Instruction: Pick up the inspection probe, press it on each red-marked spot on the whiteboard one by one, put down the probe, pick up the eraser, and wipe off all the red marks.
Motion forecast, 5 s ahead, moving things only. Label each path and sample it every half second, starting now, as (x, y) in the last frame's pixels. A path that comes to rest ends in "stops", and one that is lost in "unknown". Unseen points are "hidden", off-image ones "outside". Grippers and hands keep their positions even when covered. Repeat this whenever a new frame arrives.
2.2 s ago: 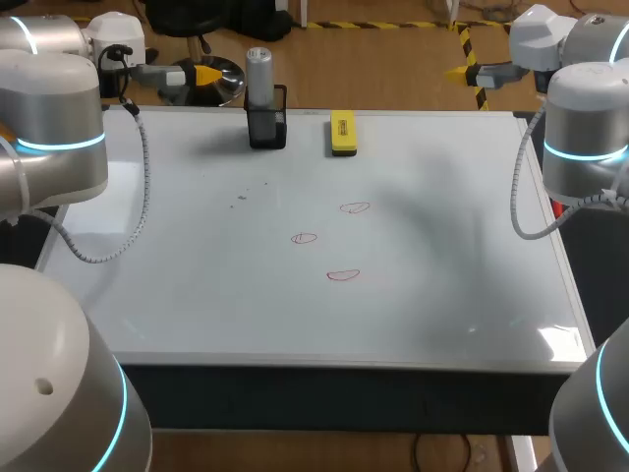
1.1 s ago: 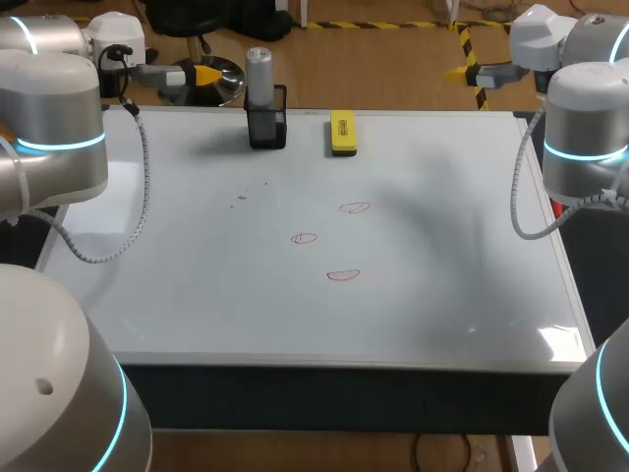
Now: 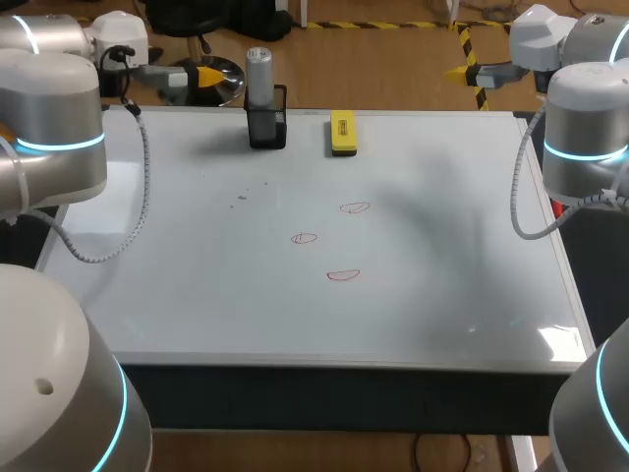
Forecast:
gray cylindrical probe: (261, 94) (261, 94) (261, 94) (261, 94) (261, 94) (261, 94) (261, 90) (260, 85) (259, 69) (256, 59) (242, 58)
robot's left gripper: (189, 62) (215, 62) (243, 62) (258, 73) (275, 78) (275, 78) (277, 79) (273, 70) (274, 52) (270, 40) (258, 39)

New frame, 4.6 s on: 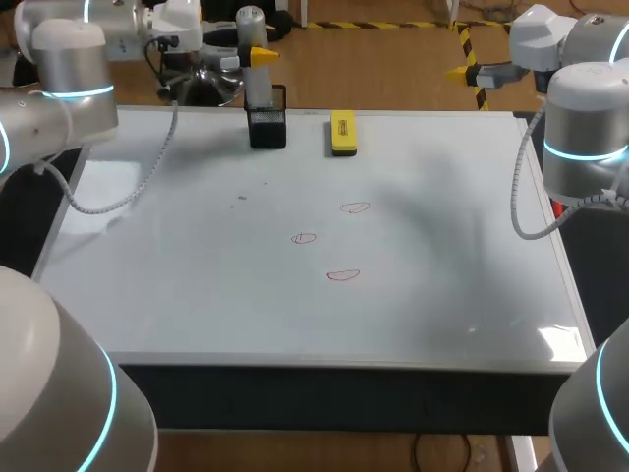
gray cylindrical probe: (255, 58) (239, 58) (226, 60) (200, 74) (190, 87) (184, 99) (180, 109) stops
robot's left gripper: (269, 40) (254, 39) (240, 41) (213, 55) (192, 78) (192, 89) stops
robot's right gripper: (476, 53) (476, 53) (476, 53) (476, 53) (476, 53) (476, 53) (476, 53) (451, 47) (401, 33) (380, 48) (376, 75)

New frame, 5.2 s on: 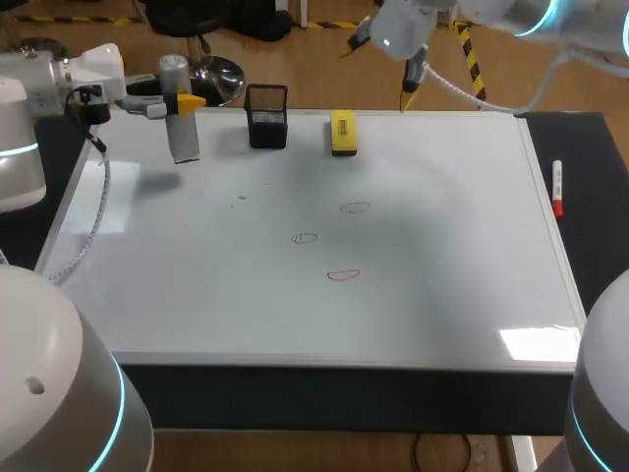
yellow eraser: (343, 133) (343, 133) (343, 133) (343, 133) (343, 133) (343, 133) (343, 133) (346, 131) (354, 128) (379, 102) (411, 89)
robot's right gripper: (371, 86) (359, 95) (353, 107) (353, 114) (350, 124) (347, 130) (347, 133) (349, 133) (355, 127) (382, 101) (412, 89)

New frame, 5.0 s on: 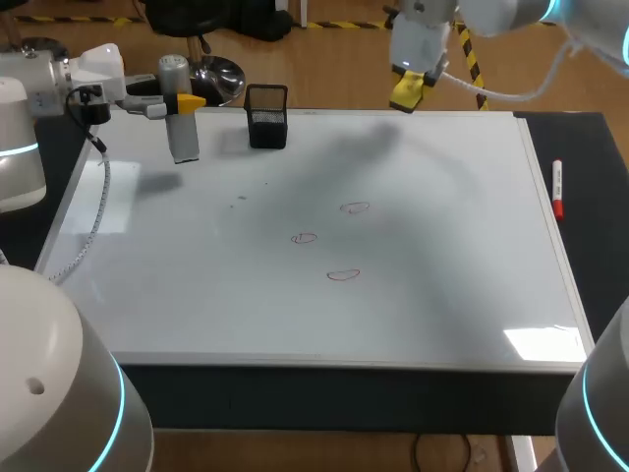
gray cylindrical probe: (180, 109) (180, 109) (180, 109) (180, 109) (181, 109) (189, 111) (197, 112) (244, 131) (278, 166) (292, 184) (295, 189)
yellow eraser: (411, 89) (438, 92) (452, 94) (457, 95) stops
robot's left gripper: (192, 89) (192, 89) (192, 89) (192, 89) (192, 89) (192, 89) (210, 94) (262, 113) (293, 150) (309, 168) (311, 174)
robot's right gripper: (412, 89) (442, 88) (462, 94) stops

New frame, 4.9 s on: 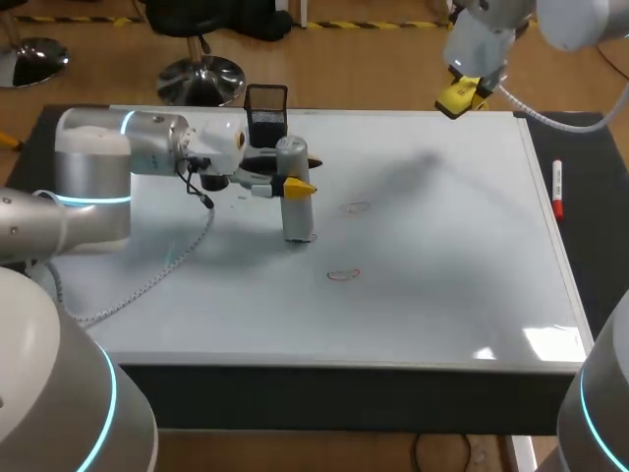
gray cylindrical probe: (295, 189) (295, 191) (294, 181) (251, 138) (210, 106) (189, 100) (182, 98) stops
yellow eraser: (461, 95) (461, 95) (461, 95) (461, 95) (461, 95) (461, 95) (459, 96) (440, 104) (391, 123) (334, 155) (297, 197)
robot's left gripper: (311, 172) (312, 174) (309, 165) (269, 124) (223, 88) (196, 80) stops
robot's right gripper: (465, 95) (465, 95) (465, 95) (465, 95) (465, 95) (465, 95) (465, 95) (446, 107) (391, 124) (332, 156) (296, 201)

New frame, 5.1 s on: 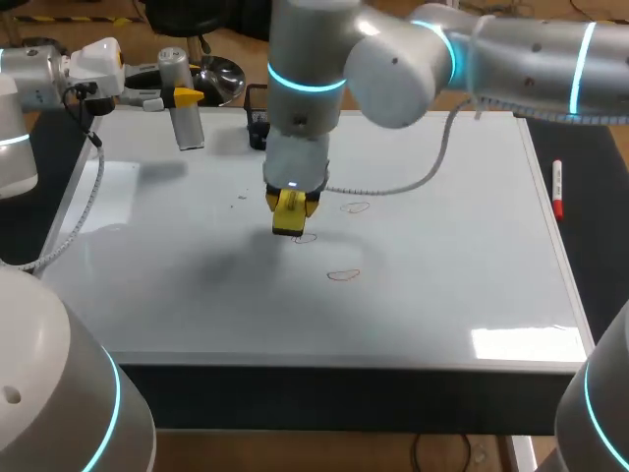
yellow eraser: (291, 206) (283, 217) (281, 234) (284, 242) (305, 239) (325, 237) (331, 205) (336, 173) (395, 146) (448, 128) (471, 120)
robot's right gripper: (293, 209) (284, 219) (284, 234) (287, 242) (306, 240) (329, 237) (320, 208) (339, 171) (401, 142) (452, 129) (480, 120)

